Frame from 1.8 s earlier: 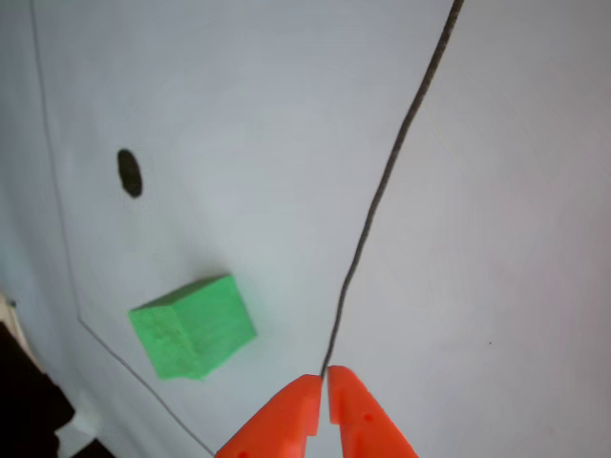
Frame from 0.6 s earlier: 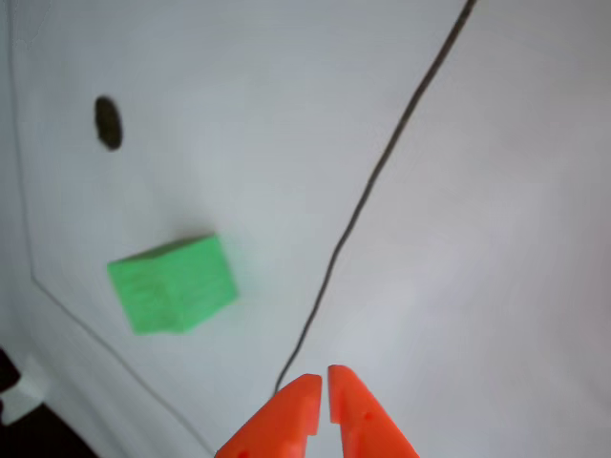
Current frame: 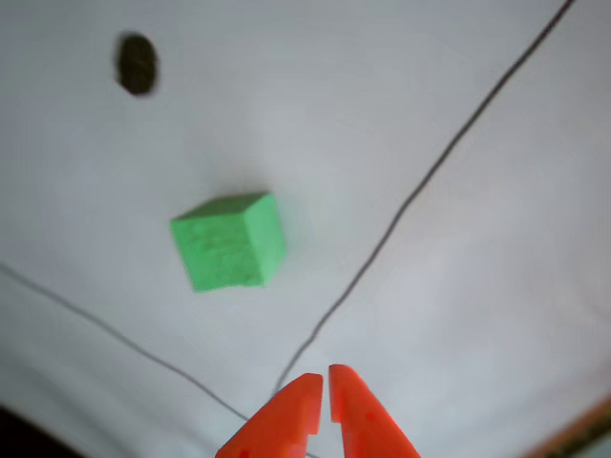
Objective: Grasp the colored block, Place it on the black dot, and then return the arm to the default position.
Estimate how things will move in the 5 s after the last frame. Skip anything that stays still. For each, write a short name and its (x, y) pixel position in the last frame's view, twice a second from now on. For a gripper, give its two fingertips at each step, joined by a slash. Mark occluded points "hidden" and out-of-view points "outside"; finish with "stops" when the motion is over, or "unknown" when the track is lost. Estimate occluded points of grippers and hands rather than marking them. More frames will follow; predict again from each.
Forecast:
green foam block: (230, 240) (195, 239) (193, 234) (221, 232) (254, 261) (287, 290) (253, 307) (227, 349) (217, 382) (205, 405) (205, 400)
orange gripper: (317, 375)/(336, 366) (318, 374)/(337, 366) (319, 374)/(338, 365) (293, 378)/(338, 366) (160, 397)/(337, 366) (27, 416)/(336, 367) (0, 424)/(336, 368) (0, 425)/(336, 368) (0, 422)/(336, 368) (10, 412)/(336, 368) (96, 382)/(336, 368)

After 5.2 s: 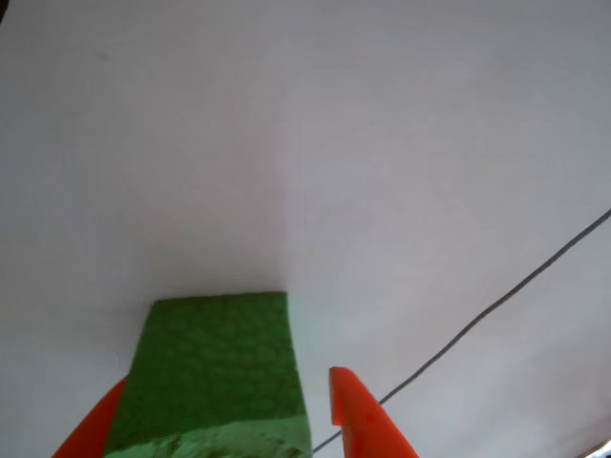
green foam block: (212, 399) (279, 391) stops
orange gripper: (141, 373)/(336, 368) (216, 373)/(336, 368) stops

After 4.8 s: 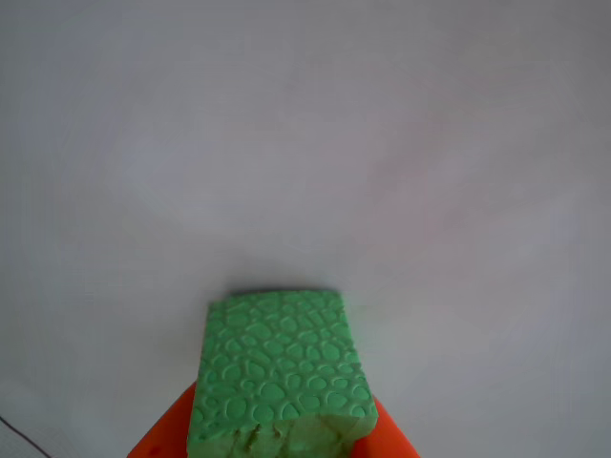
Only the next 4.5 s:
green foam block: (280, 392) (280, 391) (242, 392) (196, 393) (170, 158) (70, 102) (78, 109) (143, 153) (154, 176) (141, 173)
orange gripper: (217, 372)/(336, 367) (217, 372)/(336, 367) (170, 369)/(335, 366) (75, 382)/(334, 366) (35, 393)/(336, 366) (220, 382)/(337, 366) (317, 375)/(336, 366) stops

